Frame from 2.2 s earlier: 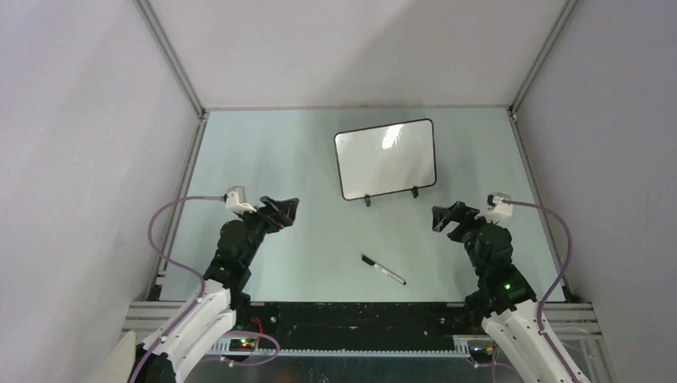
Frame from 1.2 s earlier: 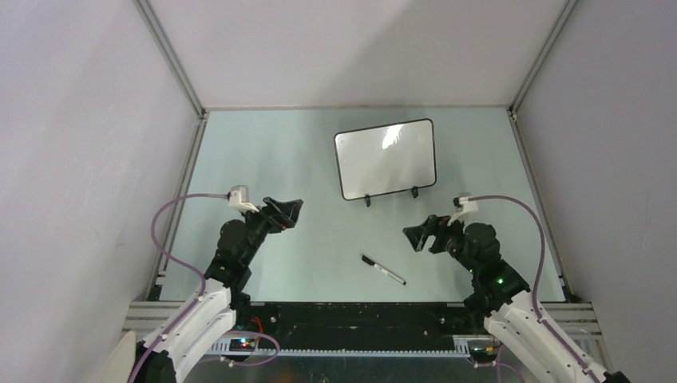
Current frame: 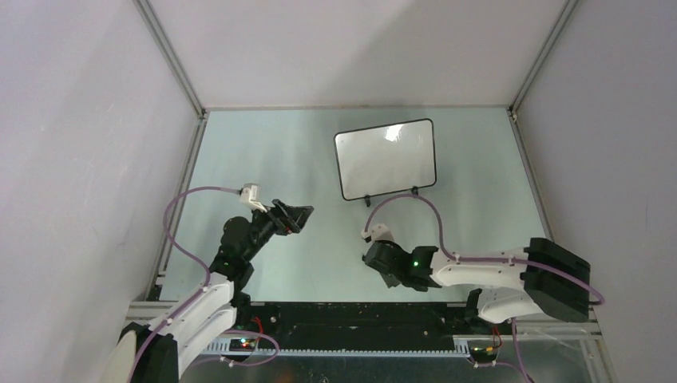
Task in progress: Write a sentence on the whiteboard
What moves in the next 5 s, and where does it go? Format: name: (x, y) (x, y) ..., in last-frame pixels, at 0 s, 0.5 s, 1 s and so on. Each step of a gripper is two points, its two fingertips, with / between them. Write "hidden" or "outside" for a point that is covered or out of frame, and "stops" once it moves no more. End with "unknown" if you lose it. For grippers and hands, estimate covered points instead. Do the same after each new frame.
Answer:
white marker pen: hidden hidden (347, 242) (346, 242) (344, 240) (342, 227) (334, 208) (328, 207) (325, 204) (320, 202) (320, 200)
black marker cap: (368, 260) (354, 245) (340, 229) (335, 222) (335, 220) (329, 209) (315, 191) (309, 190) (306, 188) (301, 188) (300, 187)
robot's left gripper: (294, 207)/(311, 207) (303, 207)/(318, 209) (326, 212)/(331, 216) (334, 214)/(336, 216) (338, 214)/(338, 214) (333, 201)/(333, 201) (315, 183)/(315, 183) (305, 184)/(305, 184) (307, 180)/(307, 180) (300, 179)/(300, 179) (299, 178)/(299, 178)
robot's right gripper: (386, 274)/(390, 271) (376, 257)/(376, 257) (352, 242)/(352, 242) (345, 239)/(345, 239) (337, 244)/(351, 235) (344, 240)/(360, 231) (343, 220)/(351, 213) (340, 216)/(343, 211) (332, 214)/(336, 207) (324, 206)/(328, 200) (322, 200)/(324, 198)

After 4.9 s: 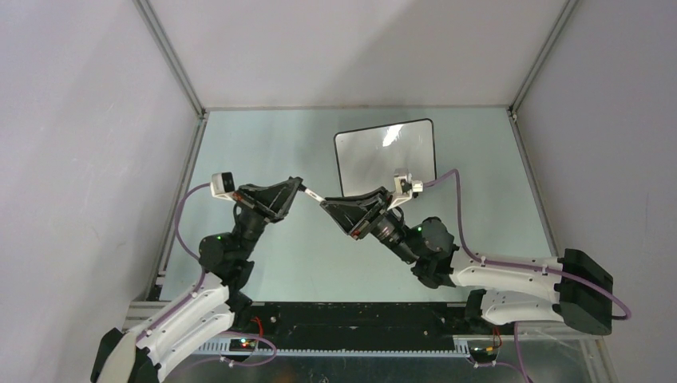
white marker pen: (320, 200) (320, 200) (356, 219) (384, 220) (390, 216) (389, 221) (395, 215) (400, 214) (404, 209) (396, 200) (394, 177)
black marker cap: (300, 187) (300, 187) (271, 189) (286, 204) hidden (318, 222) stops
robot's left gripper: (299, 178)/(299, 178) (299, 178)/(299, 178) (267, 183)/(267, 183) (284, 197)/(284, 197) (297, 210)/(297, 210) (311, 219)/(316, 219) (307, 210)/(324, 208) (304, 199)/(321, 198) (303, 193)/(324, 192) (307, 184)/(328, 187) (311, 157)/(332, 158)
robot's right gripper: (322, 200)/(324, 198) (323, 200)/(325, 198) (365, 221)/(366, 220) (390, 222)/(391, 221) (397, 210)/(399, 210) (388, 220)/(390, 220) (395, 215)/(397, 214) (402, 213)/(403, 213) (407, 206)/(409, 206) (400, 197)/(401, 198) (395, 173)/(397, 173)

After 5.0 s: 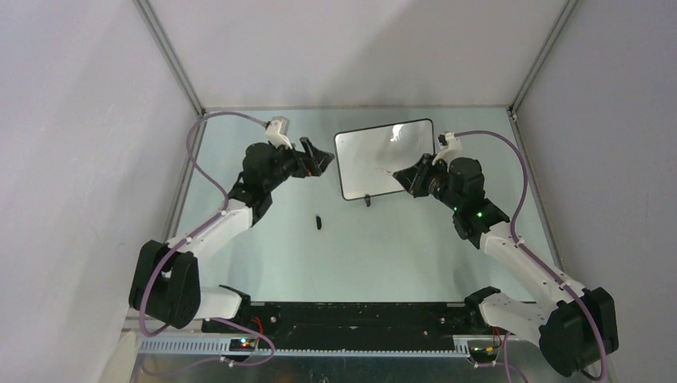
robot's left gripper: (310, 155)/(332, 156) (316, 122)/(339, 121) (325, 131)/(340, 132) (326, 129)/(336, 127) (337, 137)/(343, 136) (338, 140)/(341, 139) (341, 140)/(341, 140) (344, 146)/(344, 146) (344, 153)/(346, 155) (336, 149)/(347, 152) (295, 117)/(317, 119)
robot's right gripper: (395, 173)/(397, 173) (391, 182)/(392, 182) (390, 183)/(392, 183) (387, 186)/(389, 185) (387, 186)/(389, 186) (388, 186)/(389, 186) (388, 186)/(389, 186) (389, 186)/(391, 185) stops

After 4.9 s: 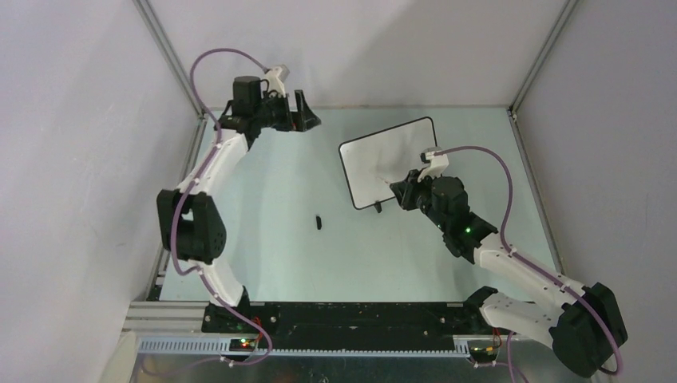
white marker pen: (390, 184) (391, 184) (393, 185) (395, 188) (398, 188) (398, 188) (398, 188) (398, 188) (410, 183) (463, 168) (454, 160)
robot's left gripper: (299, 121)/(320, 122) (296, 116)/(318, 113) (281, 121)/(305, 117) (310, 133)/(326, 134) (331, 137)/(340, 139) (346, 147)/(350, 149) (350, 152)/(350, 152) (347, 160)/(347, 160) (336, 166)/(336, 166) (347, 163)/(347, 163) (343, 159)/(349, 161)
robot's right gripper: (392, 184)/(394, 184) (393, 184)/(395, 183) (395, 185)/(397, 185) (397, 189)/(399, 189) (399, 188)/(401, 188) (400, 189)/(402, 188) (399, 188)/(401, 188) (399, 188)/(401, 187) (408, 182)/(410, 182) (468, 167)/(470, 168) (457, 158)/(458, 160)

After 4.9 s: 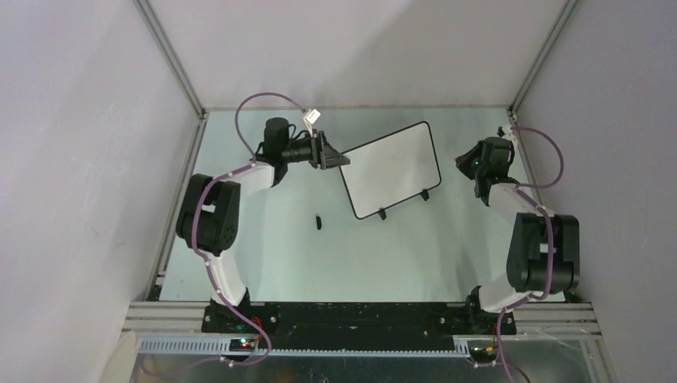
white marker pen: (456, 160) (440, 165) (435, 178) (447, 178) (453, 177) (454, 178) (455, 179) (454, 179) (452, 179) (450, 179) (445, 178)
black-framed whiteboard: (389, 170) (389, 170) (377, 176) (377, 177) (377, 177) (380, 176) stops
robot's right gripper: (459, 159)/(460, 160) (442, 165)/(443, 166) (433, 179)/(434, 180) (450, 177)/(452, 178) (456, 177)/(458, 178) (458, 178)/(460, 179) (458, 180)/(460, 181) (456, 180)/(458, 181) (455, 179)/(457, 180) (451, 178)/(453, 180) (450, 179)/(451, 180)

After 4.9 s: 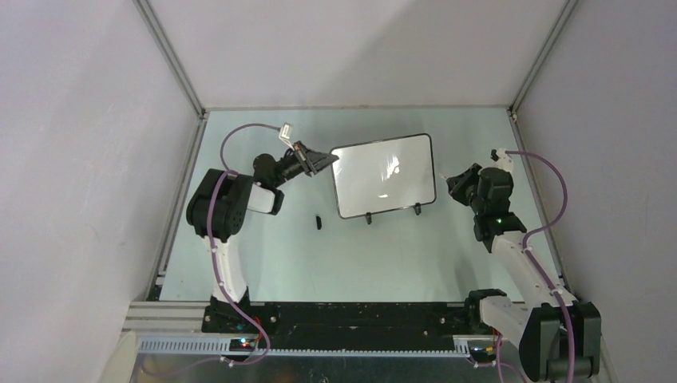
white marker pen: (447, 179) (433, 175) (388, 174) (371, 177) (363, 171) (359, 166) (359, 163) (359, 162) (359, 161) (356, 162) (352, 162)
robot's right gripper: (450, 179)/(451, 180) (434, 177)/(436, 177) (384, 172)/(386, 172) (371, 177)/(373, 177) (364, 171)/(366, 170) (359, 168)/(361, 167) (360, 164)/(363, 163) (362, 163)/(364, 162) (362, 162)/(364, 161) (357, 161)/(359, 160) (353, 163)/(355, 162)

